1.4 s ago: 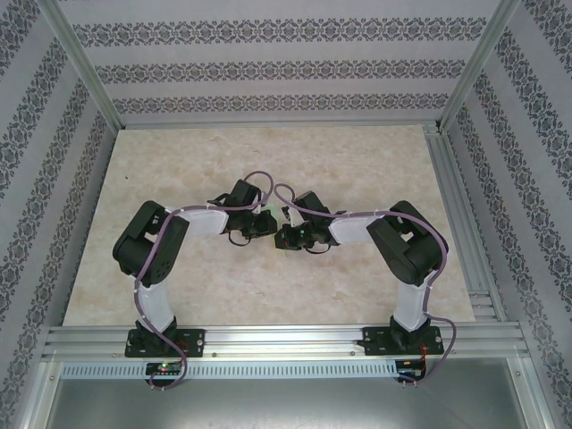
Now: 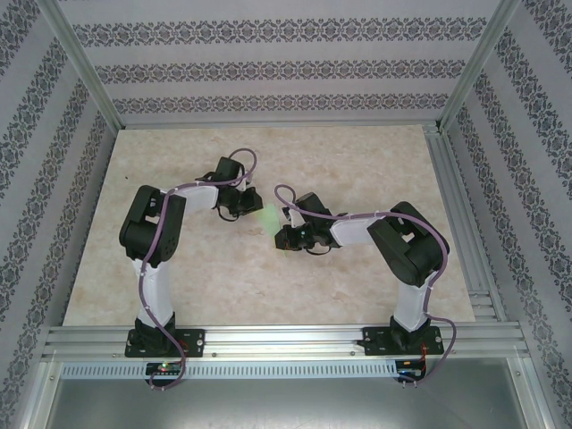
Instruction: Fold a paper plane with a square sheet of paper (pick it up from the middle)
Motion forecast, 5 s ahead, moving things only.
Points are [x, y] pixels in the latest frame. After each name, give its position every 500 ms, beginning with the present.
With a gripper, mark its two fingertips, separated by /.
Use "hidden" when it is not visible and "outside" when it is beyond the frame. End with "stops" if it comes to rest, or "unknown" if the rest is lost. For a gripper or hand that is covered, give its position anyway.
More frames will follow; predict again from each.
green paper plane: [273, 224] [274, 225] [275, 226] [276, 227] [276, 227] [276, 227] [276, 226] [276, 226] [277, 227] [278, 228] [284, 224]
robot's left gripper: [258, 208]/[260, 207] [248, 196]/[252, 195] [267, 218]/[270, 217] [268, 219]/[270, 218] [267, 219]/[270, 218] [267, 218]/[270, 218] [267, 216]/[273, 214] [256, 207]/[278, 205] [270, 210]/[288, 212] [268, 215]/[277, 217] [269, 212]/[270, 212]
robot's right gripper: [276, 248]/[277, 248] [276, 248]/[277, 248] [278, 247]/[279, 247] [274, 239]/[275, 239] [279, 248]/[280, 248] [287, 257]/[288, 257] [295, 247]/[303, 247] [323, 199]/[351, 202] [345, 207]/[372, 214] stops

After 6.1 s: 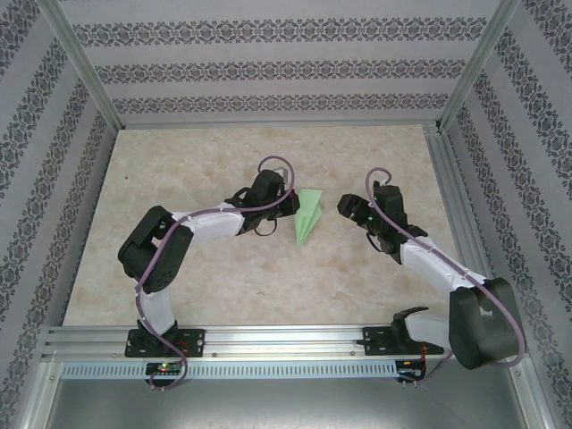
green paper plane: [307, 212] [302, 219] [295, 226] stops
robot's left gripper: [296, 202]/[297, 202] [290, 211]/[290, 211] [285, 216]/[285, 215] [284, 216]/[284, 216] [282, 218]/[283, 218] [280, 221]/[281, 220] [281, 222]/[282, 221] [282, 222]/[283, 221] [282, 222]/[283, 221] [276, 221]/[283, 217] [244, 218]/[259, 209]
robot's right gripper: [342, 202]/[360, 211] [305, 209]/[315, 214] [295, 216]/[304, 220] [292, 217]/[303, 222] [296, 224]/[308, 229] [291, 225]/[305, 230] [287, 228]/[301, 232] [288, 234]/[304, 237] [284, 235]/[298, 237] [296, 235]/[298, 235] [295, 237]/[300, 237]

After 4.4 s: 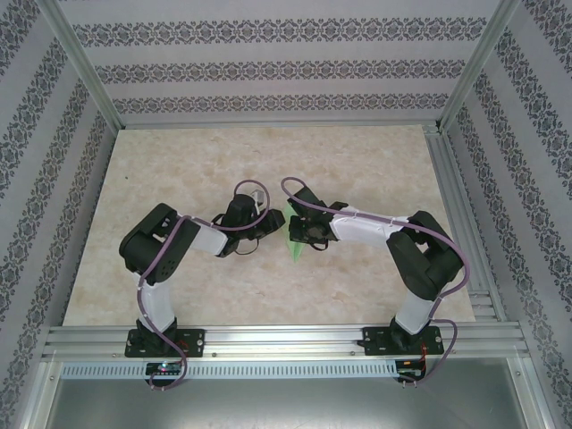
green paper plane: [296, 228] [298, 227] [296, 215] [291, 204] [283, 195] [276, 185] stops
robot's left gripper: [279, 221]/[284, 218] [248, 216]/[262, 207] [224, 224]/[246, 212] [199, 228]/[226, 215] [191, 233]/[219, 219] [190, 230]/[219, 218] [161, 203]/[193, 190] [136, 221]/[167, 209] [156, 204]/[188, 200] [170, 199]/[200, 200] [172, 194]/[202, 195]
robot's right gripper: [294, 235]/[298, 236] [295, 236]/[300, 237] [296, 234]/[298, 234] [280, 196]/[281, 196] [276, 192]/[279, 192] [271, 187]/[286, 184] [331, 160]/[365, 162] [391, 197]/[424, 205] [388, 186]/[419, 192] [380, 188]/[411, 192] [380, 188]/[411, 192]

